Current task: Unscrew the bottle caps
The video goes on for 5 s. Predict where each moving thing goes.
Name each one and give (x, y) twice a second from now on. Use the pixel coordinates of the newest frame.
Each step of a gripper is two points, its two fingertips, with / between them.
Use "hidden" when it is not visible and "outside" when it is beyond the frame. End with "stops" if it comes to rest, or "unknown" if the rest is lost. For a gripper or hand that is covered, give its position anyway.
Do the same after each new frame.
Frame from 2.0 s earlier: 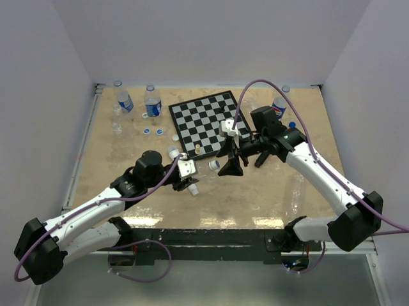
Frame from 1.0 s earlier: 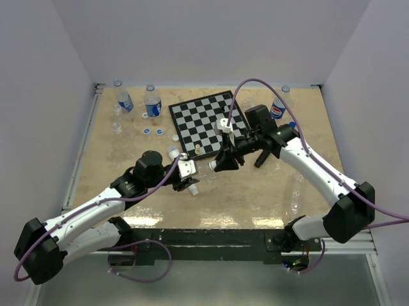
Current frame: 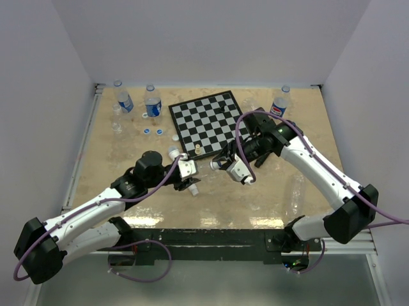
robot's right gripper: (219, 167)/(214, 161) (225, 171)/(217, 148) (220, 174)/(219, 154) (217, 171)/(216, 159) (215, 168)/(215, 162) (218, 169)/(215, 162) (219, 166)/(214, 160) (225, 172)/(217, 153) (219, 174)/(217, 152) (217, 173)/(216, 155) (216, 170)/(215, 160)

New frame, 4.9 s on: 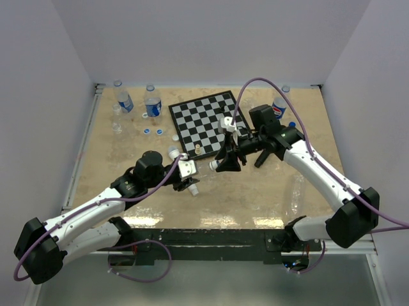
white and blue bottle cap: (213, 165) (213, 165) (212, 164) (213, 163) (214, 165) (214, 165) (213, 165) (219, 163) (233, 152) (271, 149) (295, 146)
robot's right gripper: (216, 170)/(215, 159) (215, 170)/(214, 163) (217, 166)/(212, 159) (220, 166)/(211, 154) (220, 173)/(215, 152) (217, 175)/(215, 160) (215, 168)/(214, 162) (220, 168)/(216, 160) (227, 159)/(224, 152) (269, 143)/(273, 138) (292, 148)/(298, 145)

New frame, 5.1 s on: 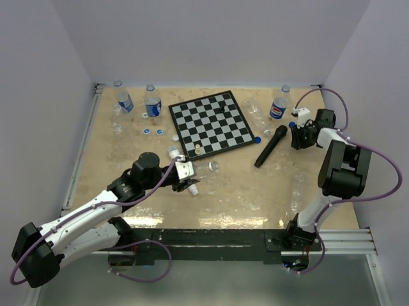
clear plastic bottle: (198, 171) (198, 172) (200, 172) (210, 170) (219, 165) (222, 161) (224, 160) (251, 137) (281, 131) (298, 131) (306, 131)
robot's left gripper: (196, 168)/(200, 180) (196, 168)/(200, 180) (198, 169)/(201, 181) (212, 167)/(214, 180) (222, 164)/(224, 176) (225, 161)/(227, 173) (221, 153)/(225, 175) (187, 142)/(201, 166) (180, 146)/(196, 168) stops
robot's right gripper: (293, 145)/(298, 143) (292, 143)/(302, 140) (296, 133)/(309, 121) (243, 172)/(237, 145) (231, 179)/(221, 153) (226, 175)/(219, 155) (224, 167)/(220, 156) (254, 140)/(257, 129) (287, 130)/(294, 123) (301, 129)/(310, 123) (309, 127)/(318, 123)

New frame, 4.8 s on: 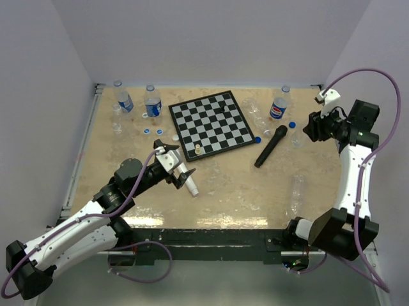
clear plastic bottle: (304, 133) (311, 127) (315, 125) stops
robot's right gripper: (306, 129)/(315, 124) (314, 117)/(323, 115) (313, 118)/(321, 116) (309, 119)/(325, 115) (311, 114)/(332, 108) (322, 111)/(348, 100) (312, 138)/(337, 125) (302, 170)/(322, 158) (285, 180)/(302, 171) (288, 177)/(307, 168) (286, 190)/(304, 182)

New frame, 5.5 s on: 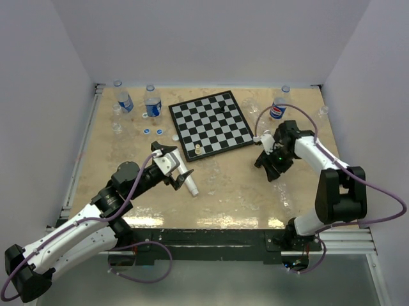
clear plastic bottle with white cap: (283, 194) (274, 182) (269, 183) (267, 185) (265, 184) (253, 181) (247, 180) (243, 180) (233, 174) (218, 164) (208, 157)
robot's left gripper: (177, 147)/(193, 169) (176, 147)/(192, 168) (180, 149)/(195, 170) (183, 151)/(197, 174) (187, 154)/(199, 177) (205, 162)/(213, 176) (236, 173)/(237, 175) (243, 179)/(247, 181) (245, 183)/(248, 184) (225, 183)/(228, 191) (195, 158)/(200, 171)
robot's right gripper: (270, 179)/(277, 172) (246, 173)/(253, 155) (272, 179)/(283, 161) (281, 185)/(281, 162) (280, 187)/(273, 168) (272, 179)/(268, 168) (256, 174)/(251, 162) (254, 174)/(249, 163) (255, 174)/(250, 162) (254, 164)/(254, 136) (230, 153)/(233, 131)

